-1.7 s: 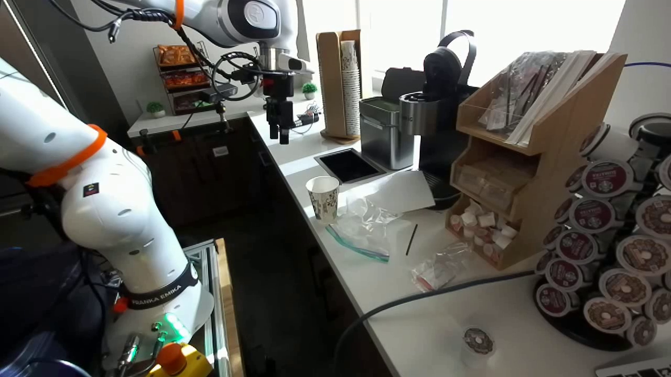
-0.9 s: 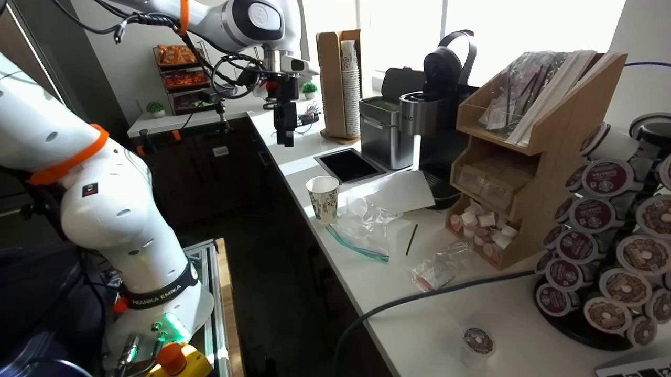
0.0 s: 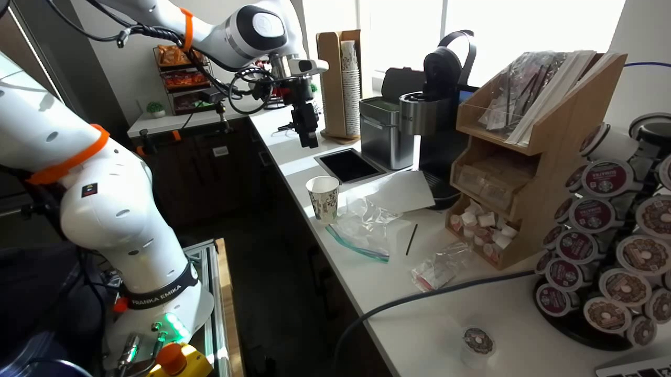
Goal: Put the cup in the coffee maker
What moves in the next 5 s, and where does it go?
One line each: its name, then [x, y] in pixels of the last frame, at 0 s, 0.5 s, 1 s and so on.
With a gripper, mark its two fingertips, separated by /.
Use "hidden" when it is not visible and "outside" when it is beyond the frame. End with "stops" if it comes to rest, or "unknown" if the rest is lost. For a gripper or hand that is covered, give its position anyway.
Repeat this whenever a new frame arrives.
gripper: [316, 148]/[307, 147] [317, 148]/[308, 147] [326, 151]/[316, 148] [340, 151]/[329, 149] [348, 151]/[337, 149] [376, 162]/[365, 155] [393, 177]/[378, 168] [395, 185]/[379, 175] [394, 191]/[377, 182] [392, 198]/[383, 192] [390, 202]/[390, 202]

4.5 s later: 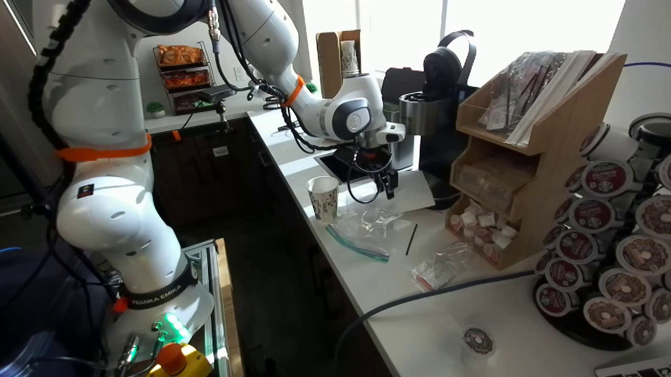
white paper towel: [393, 195] [393, 196] [394, 200] [396, 205] [401, 212] [403, 218] stops
gripper: [391, 198]/[382, 192] [390, 201]/[390, 201] [392, 209]/[392, 209] [390, 215]/[390, 215] [391, 222]/[391, 222] [391, 228]/[391, 228] [388, 228]/[388, 223] [392, 193]/[390, 182] [371, 173]/[365, 162] [358, 172]/[346, 161] [350, 181]/[334, 170]

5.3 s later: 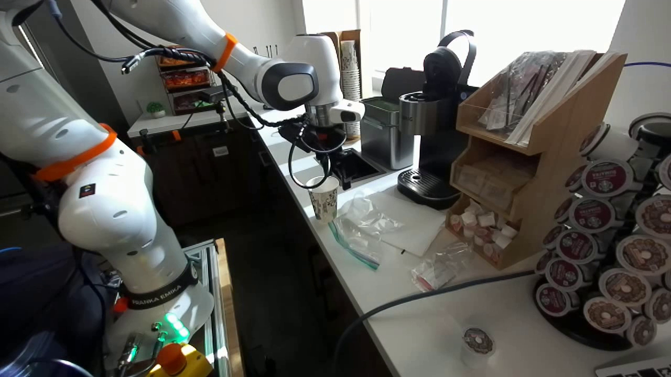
patterned paper cup: [324, 198] [323, 198] [328, 197] [342, 189] [362, 171] [357, 160] [375, 151] [384, 146] [383, 146] [388, 154] [391, 162]
gripper: [347, 189]/[330, 177] [340, 198]/[330, 191] [338, 196]/[337, 195] [351, 183]/[350, 183] [369, 168]/[369, 168] [363, 153]/[362, 153] [380, 150]/[379, 149] [388, 146]/[388, 146] [388, 140]/[388, 139] [394, 153]/[393, 152] [398, 160]/[398, 159]

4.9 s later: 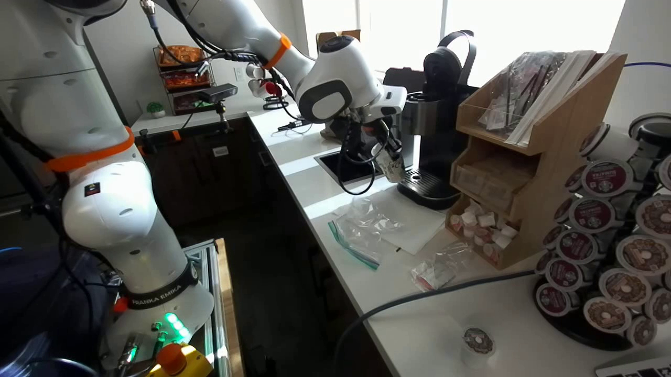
patterned paper cup: [389, 161] [396, 163] [404, 164] [407, 164] stops
gripper: [396, 159]/[395, 158] [405, 161]/[405, 160] [410, 161]/[409, 161] [413, 165]/[410, 161] [417, 168]/[408, 154] [418, 170]/[406, 152] [420, 166]/[407, 149] [419, 157]/[403, 143] [408, 150]/[391, 138] [400, 154]/[389, 147] [392, 162]/[391, 161]

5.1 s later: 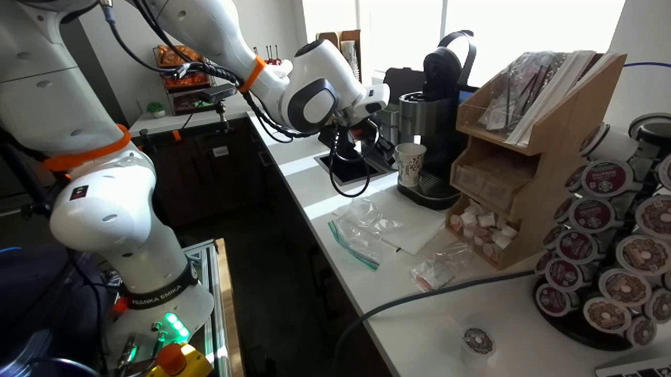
gripper: [392, 163]/[392, 163] [394, 169]/[394, 169] [397, 167]/[397, 167] [397, 166]/[397, 166] [400, 166]/[400, 166] [402, 167]/[402, 167] [399, 173]/[399, 173] [403, 179]/[402, 179] stops

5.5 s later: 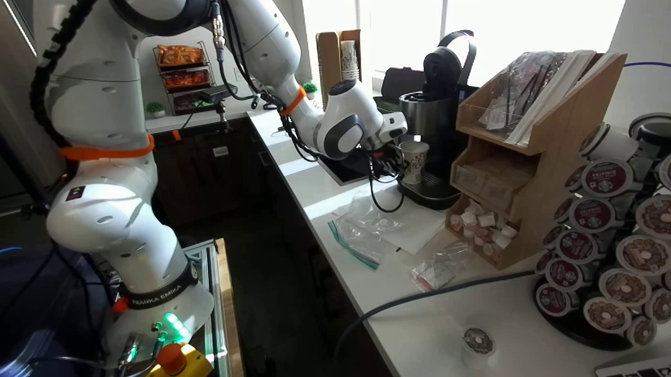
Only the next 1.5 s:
gripper: [401, 178]/[401, 178] [391, 177]/[391, 176] [379, 173]/[370, 170] [372, 168]/[354, 161]

